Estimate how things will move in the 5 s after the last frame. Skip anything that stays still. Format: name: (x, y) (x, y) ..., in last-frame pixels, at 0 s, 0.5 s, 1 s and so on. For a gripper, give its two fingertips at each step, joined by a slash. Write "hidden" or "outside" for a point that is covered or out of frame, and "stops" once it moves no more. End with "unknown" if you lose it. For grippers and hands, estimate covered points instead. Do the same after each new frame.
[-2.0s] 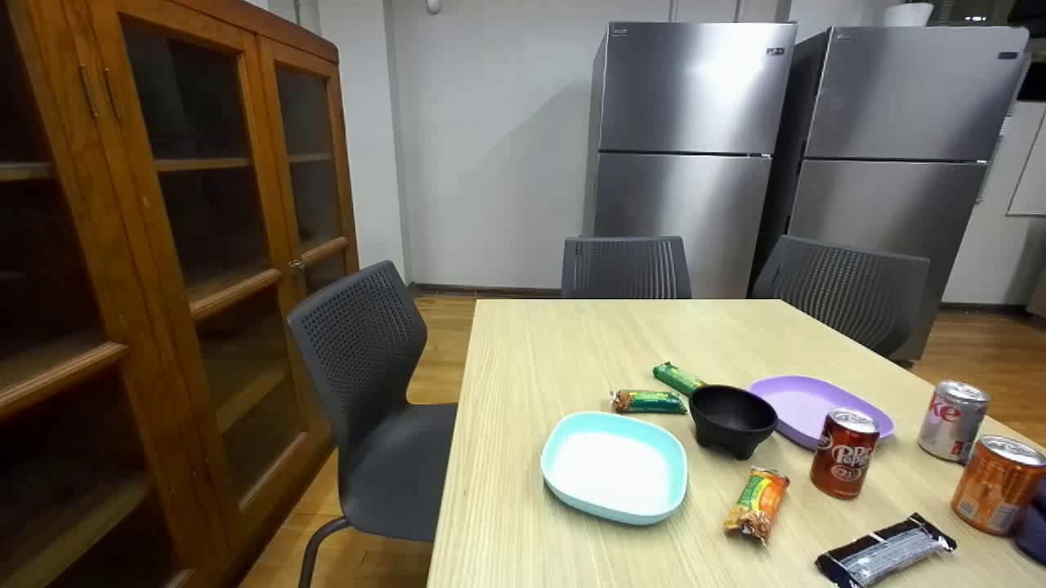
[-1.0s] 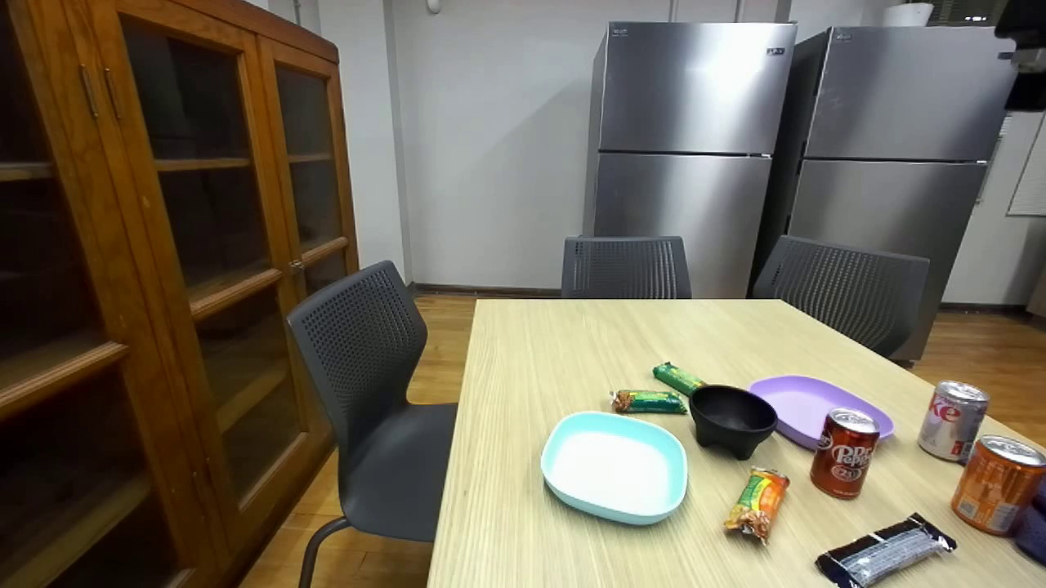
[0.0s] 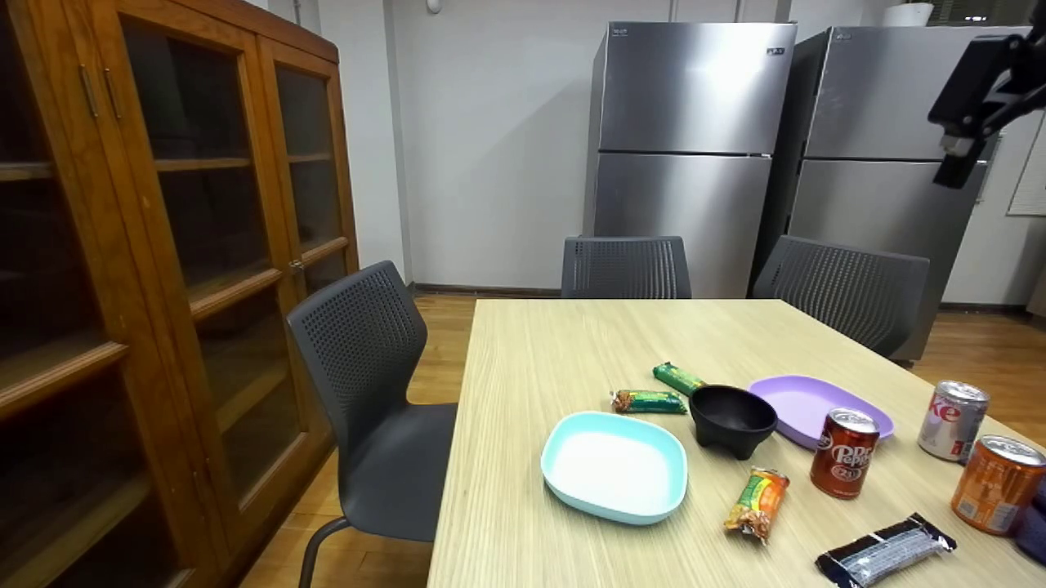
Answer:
gripper: outside/(953, 188) (1044, 240)/(944, 236) (1024, 291)/(924, 284) (1008, 337)/(909, 332) (1005, 349)/(906, 346) (1006, 369)/(906, 365) (985, 407)/(887, 402) (945, 423)/(852, 416) (931, 433)/(841, 427) (917, 440)/(831, 433) (902, 439)/(819, 432)

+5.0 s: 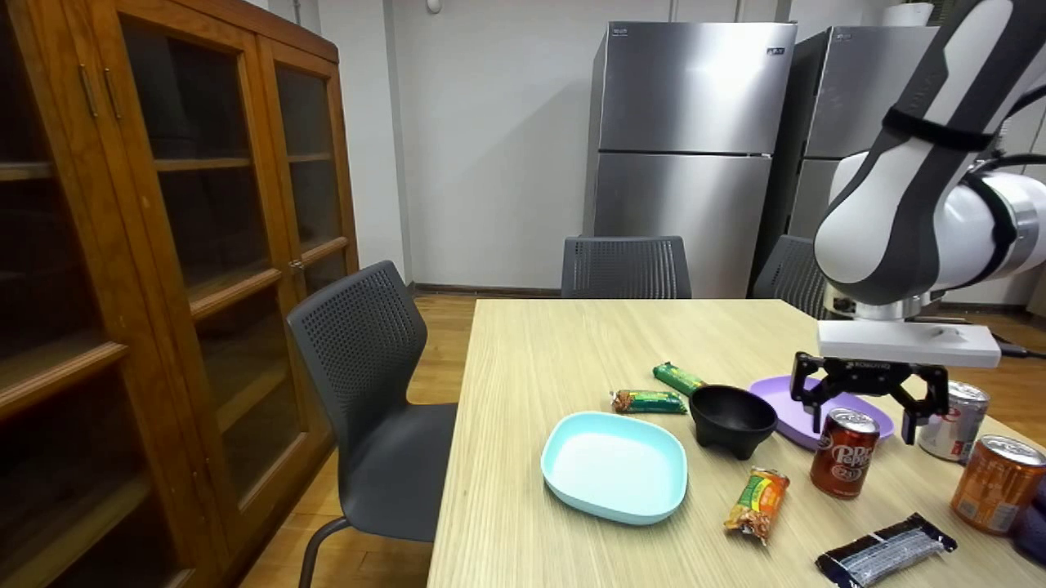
dark red Dr Pepper can: (843, 452) (845, 452) (851, 442) (850, 413) (837, 380) (816, 363) (798, 366) (789, 377) (789, 386) stops
gripper: (902, 439)/(819, 432) (878, 443)/(822, 437) (884, 435)/(829, 430) (886, 404)/(831, 397) (873, 374)/(821, 364) (845, 356)/(798, 345) (825, 362)/(782, 351) (814, 374)/(774, 362) (819, 373)/(764, 359) (835, 357)/(772, 342) (889, 359)/(813, 343)

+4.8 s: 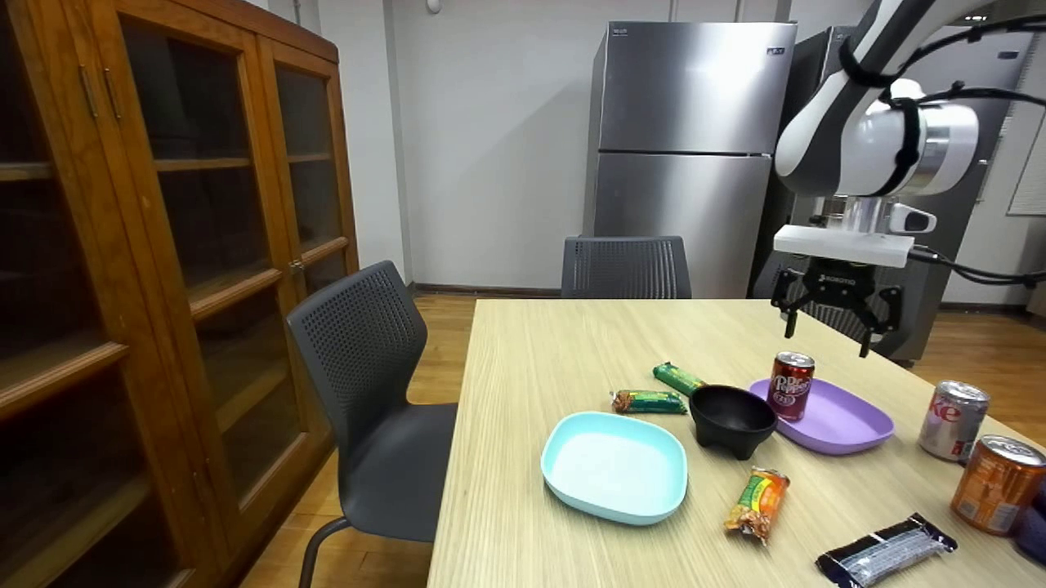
orange soda can: (997, 485) (997, 485) (997, 485) (997, 485) (997, 485) (997, 485) (997, 485) (997, 485) (993, 481) (985, 473) (961, 439)
gripper: (862, 355)/(793, 339) (940, 373)/(853, 356) (1039, 404)/(930, 381) outside/(988, 408) outside/(996, 420) outside/(991, 432) outside/(967, 433) outside/(960, 440) (1038, 482)/(969, 456) (1031, 474)/(963, 449) (1003, 441)/(939, 418)

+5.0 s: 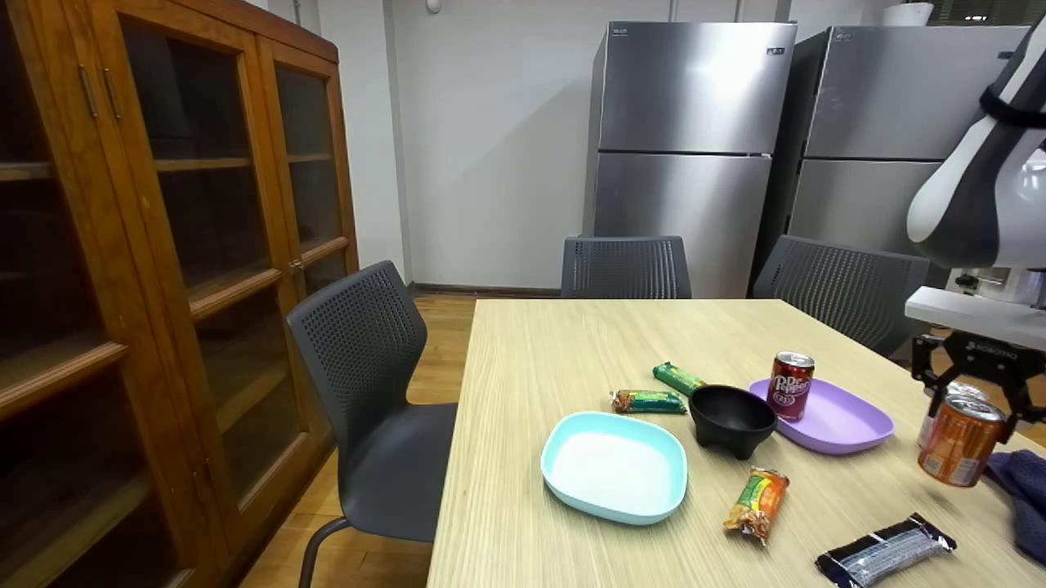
orange soda can: (961, 439) (915, 396) (872, 357) (845, 359) (829, 369) (820, 376) stops
gripper: (1003, 441)/(939, 418) (955, 387)/(900, 369) (903, 354)/(856, 340) (873, 355)/(830, 345) (854, 366)/(814, 356) (846, 370)/(807, 361) (856, 353)/(798, 341) (878, 317)/(815, 306) (956, 315)/(878, 306) (975, 325)/(893, 316) (984, 334)/(902, 322)

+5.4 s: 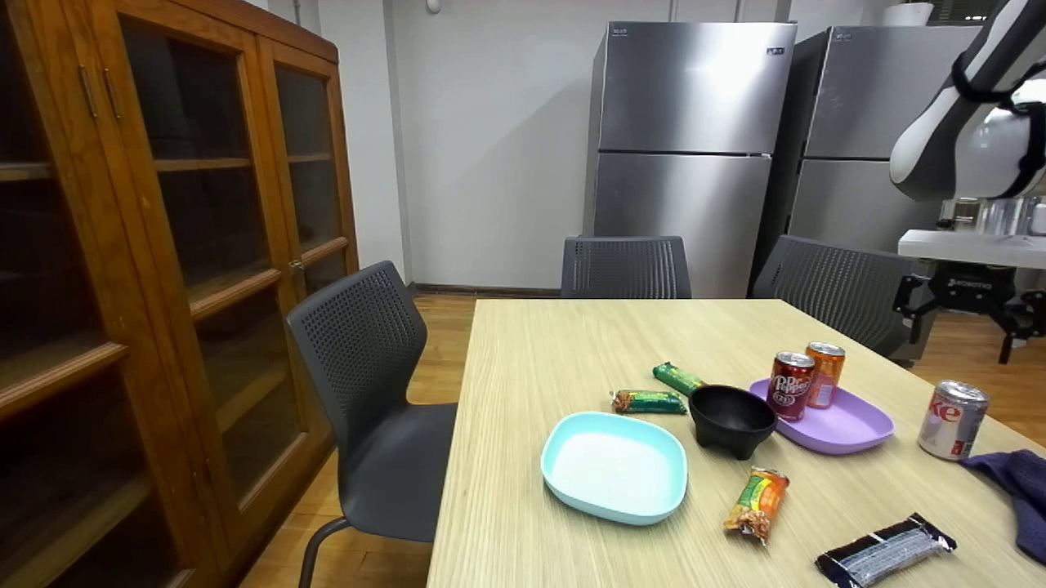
gripper: (1002, 362)/(918, 345) (1004, 388)/(922, 370) (1012, 408)/(930, 389) (1009, 419)/(942, 403) (1003, 418)/(945, 405) (1002, 412)/(945, 399) (1003, 394)/(944, 382) (1028, 381)/(952, 367) outside/(958, 359) outside/(955, 373) (1039, 407)/(948, 390)

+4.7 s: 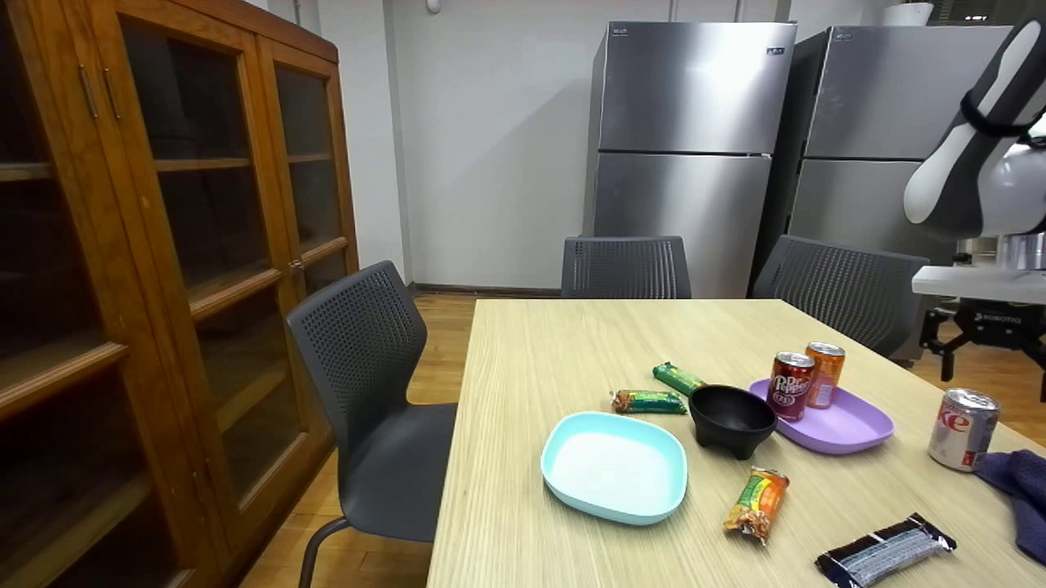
silver Diet Coke can: (963, 430) (963, 430) (963, 430) (963, 429) (961, 419) (960, 410) (954, 399) (928, 390) (905, 390) (888, 391) (873, 392)
gripper: (1044, 399)/(952, 382) (1034, 410)/(944, 393) (1024, 415)/(937, 399) (1016, 423)/(931, 405) (997, 424)/(940, 411) (996, 411)/(939, 399) (993, 394)/(935, 381) (964, 384)/(908, 372) (937, 385)/(883, 375) (921, 387)/(868, 377) (905, 386)/(855, 377)

